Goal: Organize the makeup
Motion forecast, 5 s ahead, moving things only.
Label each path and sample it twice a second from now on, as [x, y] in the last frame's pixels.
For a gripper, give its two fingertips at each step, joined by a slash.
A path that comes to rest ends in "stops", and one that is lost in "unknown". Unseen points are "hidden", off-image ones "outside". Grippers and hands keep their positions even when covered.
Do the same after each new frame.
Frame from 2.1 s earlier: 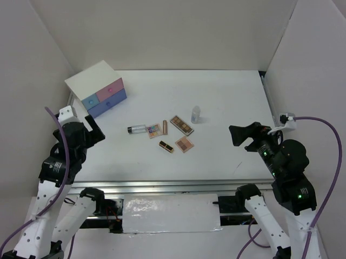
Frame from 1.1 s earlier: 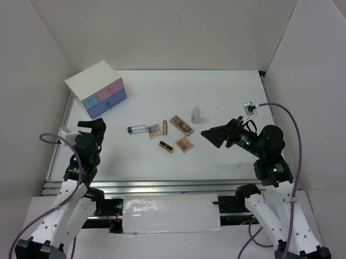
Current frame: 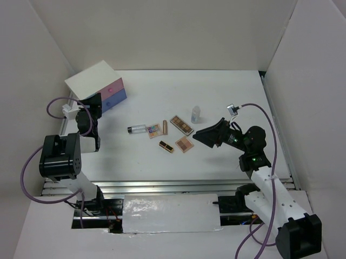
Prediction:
small light blue drawer: [90, 101] [90, 101] [90, 101] [90, 101] [90, 101] [90, 101] [90, 101] [91, 101] [94, 100] [98, 100] [102, 102]
robot's left gripper: [98, 102]/[99, 93] [92, 107]/[94, 97] [94, 109]/[96, 102] [92, 106]/[94, 99] [91, 108]/[92, 102] [89, 106]/[91, 99] [89, 108]/[91, 100] [89, 104]/[90, 100] [92, 103]/[93, 100] [99, 106]/[100, 103] [108, 108]/[109, 106]

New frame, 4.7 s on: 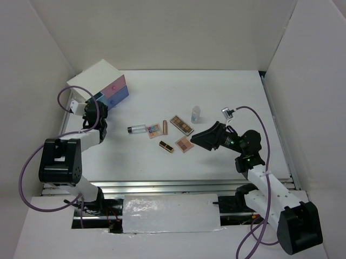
small light blue drawer: [99, 101] [104, 103] [106, 104] [106, 104] [106, 104] [106, 104] [106, 104] [106, 104] [106, 104] [106, 104] hidden
robot's left gripper: [100, 106]/[102, 103] [109, 111]/[111, 108] [113, 116]/[118, 107] [133, 108]/[147, 99] [160, 124]/[175, 130] [161, 140]/[175, 148] [158, 138]/[175, 139] [153, 144]/[169, 141] [157, 147]/[168, 143] [149, 133]/[154, 130] [99, 91]/[103, 87]
robot's right gripper: [191, 139]/[192, 136] [190, 140]/[192, 137] [190, 141]/[192, 137] [191, 138]/[195, 135] [203, 128]/[214, 126] [205, 132]/[217, 130] [204, 133]/[216, 131] [203, 134]/[214, 132] stops

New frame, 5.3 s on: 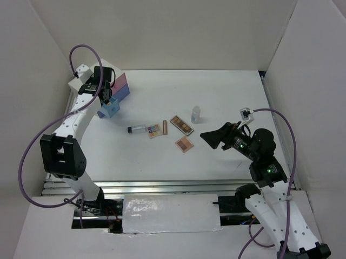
rose gold lipstick tube: [165, 127] [165, 127] [165, 127] [165, 127] [165, 127] [165, 127] [161, 120] [141, 96] [106, 101] [106, 101] hidden
robot's left gripper: [98, 97]/[102, 94] [94, 98]/[103, 91] [106, 98]/[121, 89] [158, 116]/[174, 115] [161, 122]/[172, 122] [162, 125]/[171, 125] [165, 127]/[168, 126] [127, 91]/[130, 90] [101, 102]/[104, 100] [99, 102]/[103, 99] [109, 100]/[111, 99]
robot's right gripper: [201, 134]/[212, 132] [201, 133]/[212, 132] [201, 133]/[212, 132] [210, 128]/[223, 126] [209, 129]/[222, 128] [208, 130]/[222, 129] [208, 130]/[222, 129] [208, 130]/[221, 129] stops

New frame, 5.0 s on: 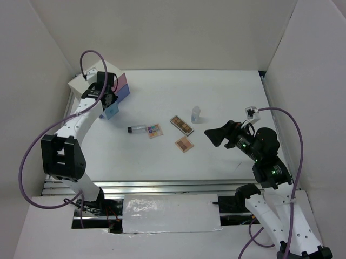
small light blue drawer: [105, 105] [103, 104] hidden hidden hidden hidden [98, 99] stops
robot's left gripper: [107, 101]/[111, 99] [119, 114]/[119, 114] [109, 102]/[109, 102] [103, 100]/[103, 100] [102, 97]/[102, 97] [102, 97]/[102, 97] [115, 93]/[127, 93] [121, 82]/[127, 87] [119, 82]/[124, 87] [113, 86]/[118, 90] [113, 83]/[118, 87]
robot's right gripper: [206, 130]/[219, 130] [204, 132]/[217, 132] [204, 132]/[217, 131] [202, 130]/[215, 130] [200, 128]/[213, 129] [200, 128]/[213, 129] [199, 131]/[212, 131] [195, 134]/[206, 134] [194, 135]/[204, 135] stops

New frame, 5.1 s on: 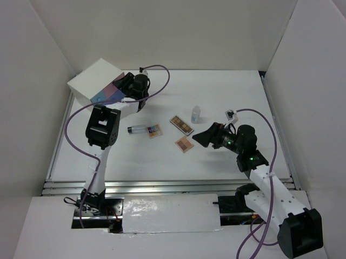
pink drawer: [114, 85] [114, 85] [114, 85] [114, 85] [114, 85] [114, 85] [114, 85] [119, 87] [121, 89] stops
robot's left gripper: [113, 82]/[118, 86] [113, 82]/[117, 85] [113, 84]/[116, 87] [112, 85]/[115, 88] [112, 83]/[115, 86] [113, 84]/[115, 86] [114, 84]/[116, 85] [125, 89]/[126, 91] [129, 91]/[134, 96] [132, 82]/[144, 87] [131, 114]/[149, 109]

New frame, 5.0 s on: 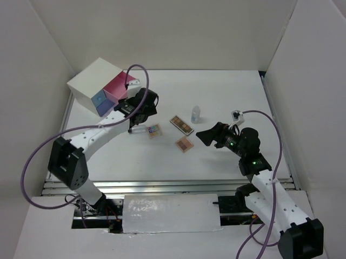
clear bottle with black cap: [137, 129] hidden hidden [136, 132] [136, 133] hidden hidden [126, 83] hidden [128, 83] [128, 83]
robot's left gripper: [131, 114]/[149, 109] [132, 141]/[147, 131] [130, 136]/[139, 122] [129, 138]/[135, 128] [125, 135]/[129, 129] [112, 76]/[120, 74] [114, 65]/[122, 67] [108, 63]/[126, 67] [134, 64]/[153, 66] [186, 105]/[201, 111] [191, 110]/[206, 115]
robot's right gripper: [197, 133]/[208, 133] [201, 131]/[213, 132] [199, 132]/[211, 133] [199, 133]/[211, 133] [199, 133]/[210, 133] [199, 133]/[210, 133] [198, 133]/[209, 134] [197, 134]/[209, 135] [202, 132]/[213, 133] [219, 126]/[231, 131] [218, 127]/[230, 132]

